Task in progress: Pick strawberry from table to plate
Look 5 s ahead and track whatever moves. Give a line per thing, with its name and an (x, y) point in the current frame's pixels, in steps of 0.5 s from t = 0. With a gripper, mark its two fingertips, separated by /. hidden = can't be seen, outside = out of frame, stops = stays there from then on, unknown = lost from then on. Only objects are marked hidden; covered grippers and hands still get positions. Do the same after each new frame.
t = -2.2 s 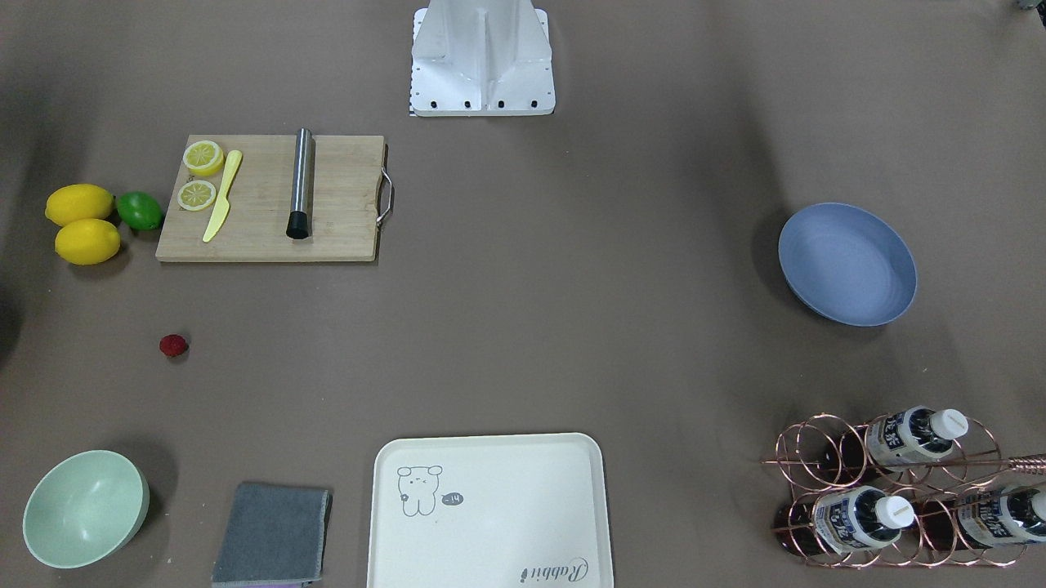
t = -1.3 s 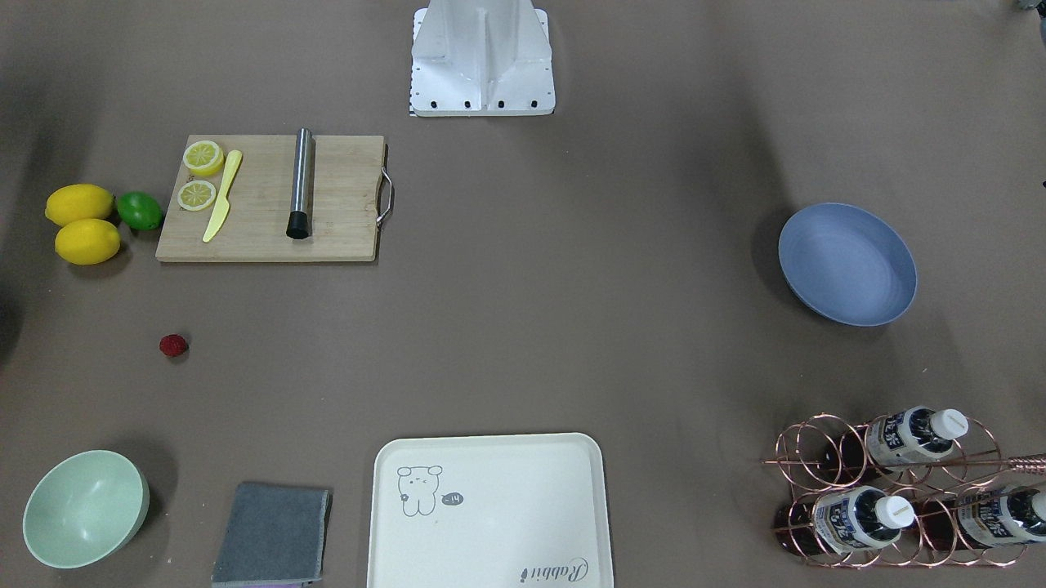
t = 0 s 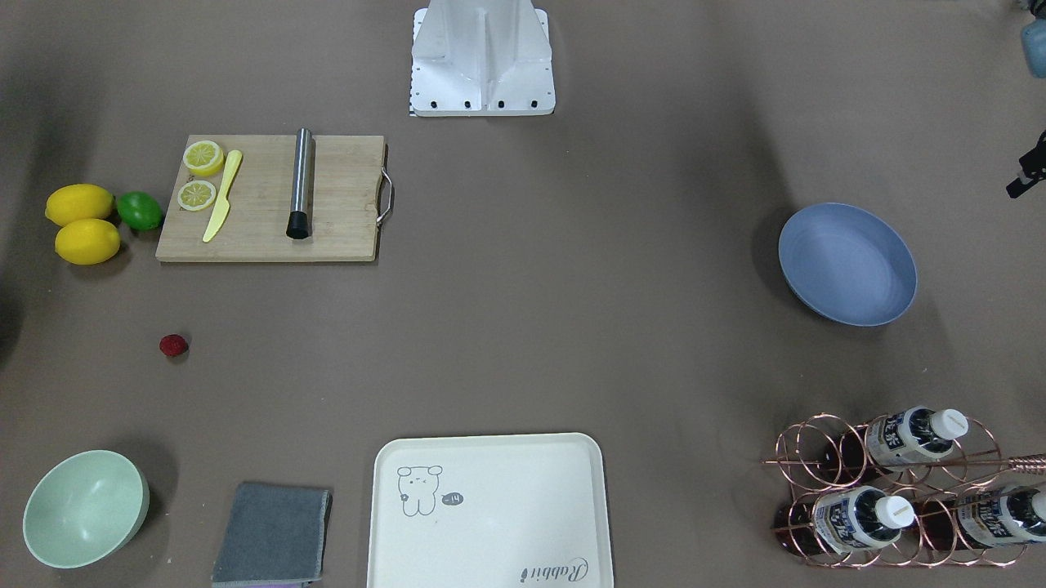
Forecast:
blue plate: (847, 265) (847, 265) (846, 265) (843, 267) (829, 269) (723, 282) (617, 296) (547, 282) (482, 264) (459, 258) (459, 258)
robot's left gripper: outside/(1011, 195) (1005, 236)/(956, 229) (945, 273)/(901, 267) (920, 276)/(893, 273) (895, 274)/(892, 273) (820, 275)/(818, 275) (682, 291)/(679, 291) (563, 271)/(561, 271) (525, 253)/(523, 253) (528, 252)/(518, 252) (545, 250)/(506, 249)
robot's right gripper: outside outside outside outside outside outside (32, 260)/outside (123, 313)/(55, 322) (178, 342)/(116, 351) (195, 344)/(138, 353) (195, 343)/(173, 346)

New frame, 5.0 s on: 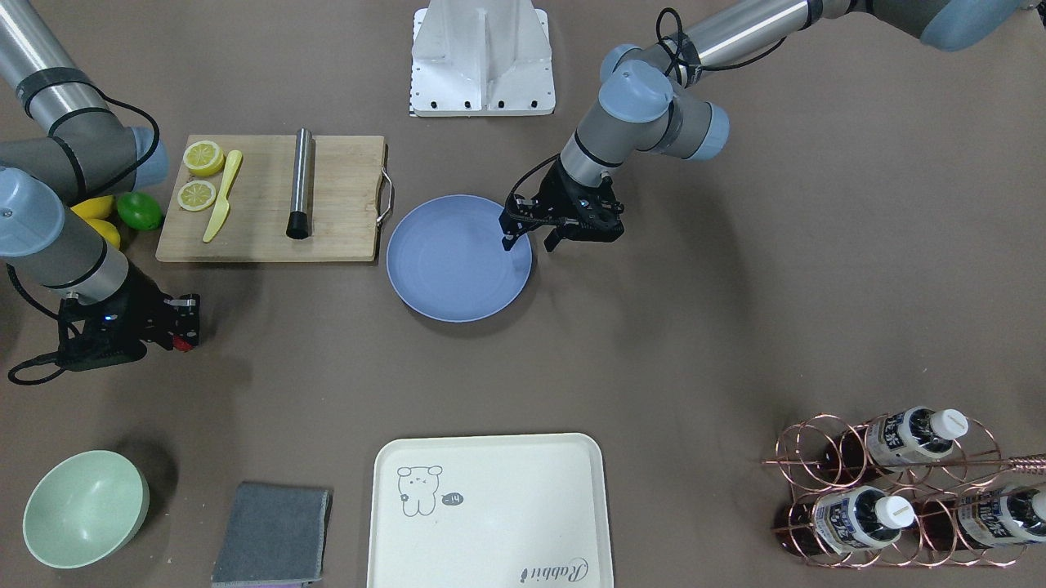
red strawberry: (181, 341) (286, 296) (391, 250) (429, 241) (446, 241) (459, 242) stops
robot's left gripper: (545, 250)/(506, 249) (574, 270)/(534, 268) (659, 288)/(617, 284) (682, 286)/(639, 281) (681, 283)/(637, 278) (681, 280)/(637, 274) (772, 281)/(717, 273) (993, 269)/(930, 257) outside outside outside
robot's right gripper: (196, 342)/(174, 346) (310, 298)/(289, 301) (445, 232)/(427, 234) (468, 224)/(450, 225) (461, 241)/(443, 241) (473, 242)/(426, 243) (363, 280)/(301, 283) (90, 315)/(11, 327) outside outside outside

